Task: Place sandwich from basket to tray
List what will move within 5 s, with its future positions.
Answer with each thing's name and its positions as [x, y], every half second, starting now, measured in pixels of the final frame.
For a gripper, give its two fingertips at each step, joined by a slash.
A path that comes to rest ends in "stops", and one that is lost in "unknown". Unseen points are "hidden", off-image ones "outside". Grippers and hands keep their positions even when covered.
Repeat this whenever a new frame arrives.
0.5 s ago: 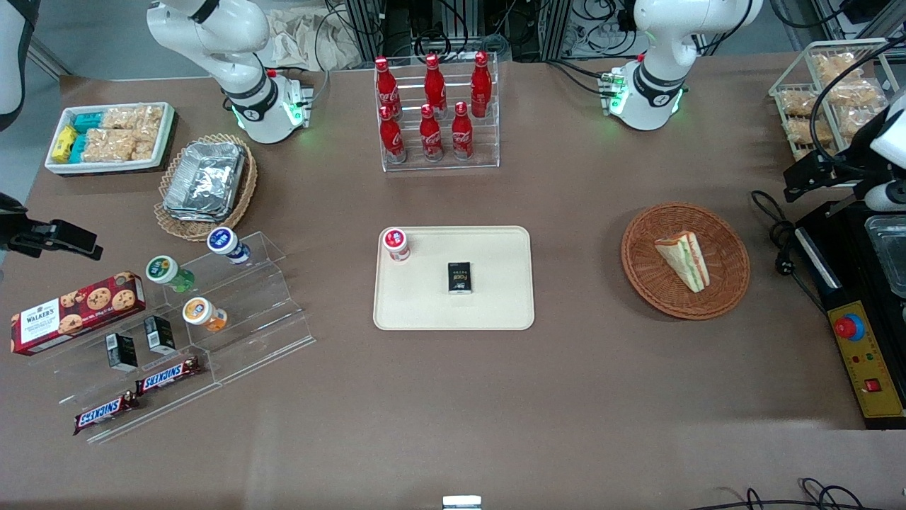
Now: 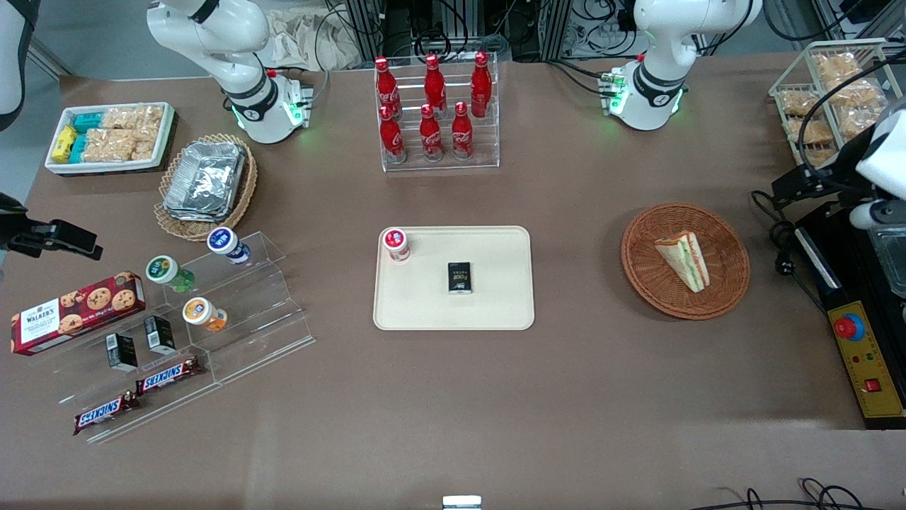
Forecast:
wrapped triangular sandwich: [684, 261] [684, 261] [684, 261] [684, 261] [688, 259] [704, 250] [758, 212] [630, 220] [554, 249] [517, 271] [516, 279]
gripper: [774, 205]/[833, 202] [727, 241]/[765, 223] [701, 250]/[729, 227] [677, 257]/[705, 237] [673, 260]/[691, 247] [692, 247]/[700, 243] [753, 205]/[764, 201] [620, 194]/[632, 194] [536, 235]/[545, 236] [510, 262]/[519, 263] [511, 275]/[520, 275]

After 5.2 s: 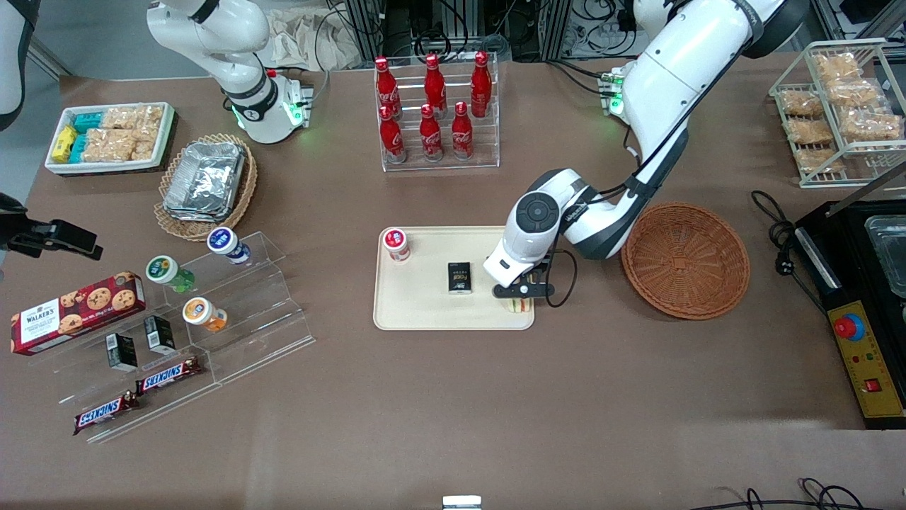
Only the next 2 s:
gripper: [503, 276]/[522, 275] [494, 293]/[534, 287] [558, 284]/[605, 269] [686, 227]/[738, 212] [772, 196]/[831, 192]

